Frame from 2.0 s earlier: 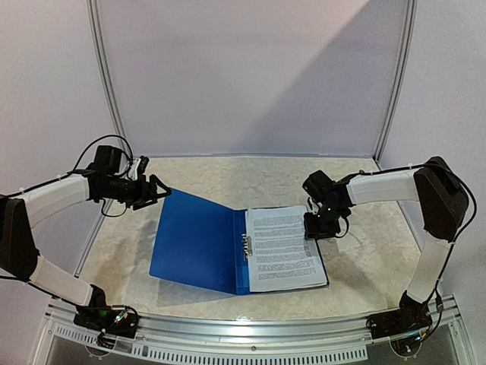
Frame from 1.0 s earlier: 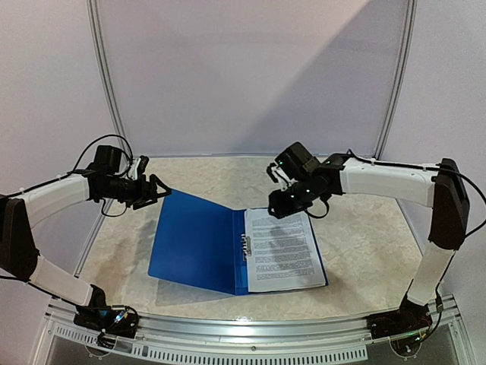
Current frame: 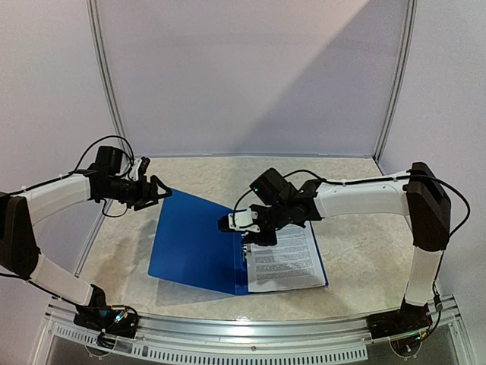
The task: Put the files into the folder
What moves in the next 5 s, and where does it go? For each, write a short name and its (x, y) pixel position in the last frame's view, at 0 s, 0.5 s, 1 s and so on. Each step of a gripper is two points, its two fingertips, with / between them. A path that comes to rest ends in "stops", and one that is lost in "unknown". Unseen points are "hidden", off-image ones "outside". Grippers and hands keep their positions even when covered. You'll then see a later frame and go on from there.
robot's left gripper: (158, 201)/(171, 193) (158, 202)/(172, 194) (158, 202)/(172, 194) (158, 202)/(172, 194) (158, 202)/(172, 194) (159, 203)/(173, 195) (165, 210)/(177, 203) (167, 211)/(176, 206) (173, 213)/(176, 211) stops
robot's right gripper: (242, 242)/(241, 232) (243, 241)/(243, 235) (243, 240)/(243, 239) (243, 244)/(243, 244) (243, 248)/(243, 248) (245, 251)/(245, 251) (244, 255)/(244, 255) stops

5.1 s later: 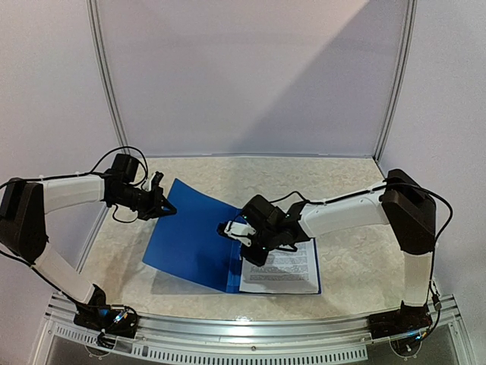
blue folder: (232, 240) (232, 239) (231, 237) (232, 235) (234, 233) (235, 232) stops
stack of printed white papers: (279, 251) (279, 249) (278, 248) (278, 246) (279, 243) (281, 240) stops
robot's right gripper: (246, 255)/(246, 255) (248, 255)/(248, 255) (247, 255)/(247, 255) (247, 252)/(247, 252) (250, 251)/(250, 251) (252, 248)/(252, 248) (249, 246)/(249, 246) (248, 246)/(248, 246) (248, 246)/(248, 246) (252, 245)/(252, 245) (250, 249)/(250, 249)

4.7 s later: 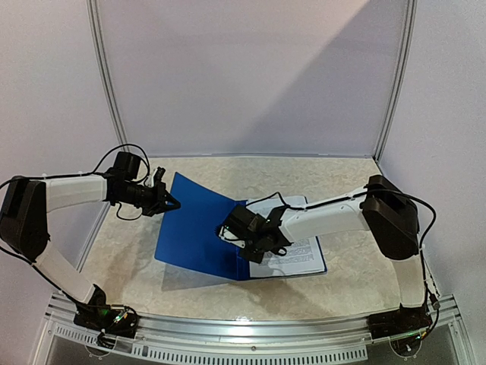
blue folder: (238, 230) (238, 230) (237, 230) (237, 231) (236, 231) (237, 236) (237, 243) stops
stack of printed white papers: (283, 236) (282, 236) (282, 236) (281, 236) (281, 237) (284, 245) (285, 254) (285, 258) stops
robot's right gripper: (251, 246)/(251, 246) (250, 249)/(250, 249) (250, 248)/(250, 248) (247, 245)/(247, 245) (246, 246)/(246, 245) (246, 247)/(247, 244) (249, 253)/(250, 249) (248, 261)/(249, 249) (246, 247)/(247, 239) stops

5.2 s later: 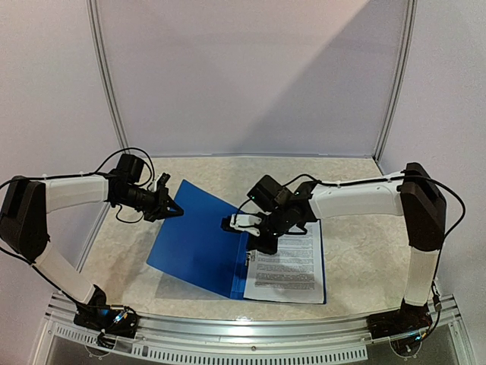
robot's right gripper: (248, 248)/(248, 248) (257, 268)/(257, 267) (244, 245)/(245, 242) (254, 239)/(260, 229) (247, 242)/(256, 224) (252, 228)/(256, 223) (254, 232)/(258, 229) (250, 242)/(253, 238) (255, 233)/(262, 219) (249, 243)/(250, 231) (247, 246)/(248, 238)

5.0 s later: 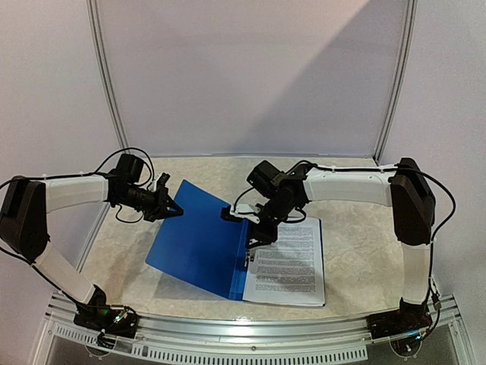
robot's right gripper: (248, 246)/(249, 238) (247, 245)/(248, 242) (247, 245)/(247, 244) (247, 250)/(247, 250) (247, 258)/(247, 258) (249, 259)/(249, 259) (251, 261)/(251, 261) (251, 263)/(251, 263) (248, 260)/(248, 260) stops

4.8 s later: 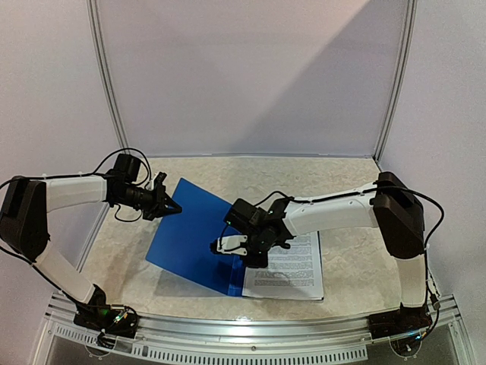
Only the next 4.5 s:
blue folder: (234, 243) (234, 243) (235, 243) (234, 242) (235, 241) (238, 239) (240, 245) (241, 252) stops
stack of printed white papers: (283, 255) (284, 255) (284, 255) (283, 254) (283, 254) (270, 254) (252, 255) (246, 257) stops
robot's left gripper: (181, 210)/(181, 210) (181, 210)/(181, 210) (181, 210)/(181, 210) (181, 210)/(181, 210) (180, 209)/(181, 208) (188, 197)/(193, 191) (230, 188)/(234, 186) (260, 217)/(268, 217) (215, 210)/(227, 214) (161, 211)/(174, 212)
robot's right gripper: (246, 260)/(246, 257) (247, 261)/(247, 256) (249, 261)/(250, 254) (262, 242)/(266, 232) (326, 242)/(334, 241) (312, 240)/(319, 241) (276, 241)/(282, 241) (304, 219)/(312, 220) (278, 212)/(286, 211) (272, 240)/(281, 239)

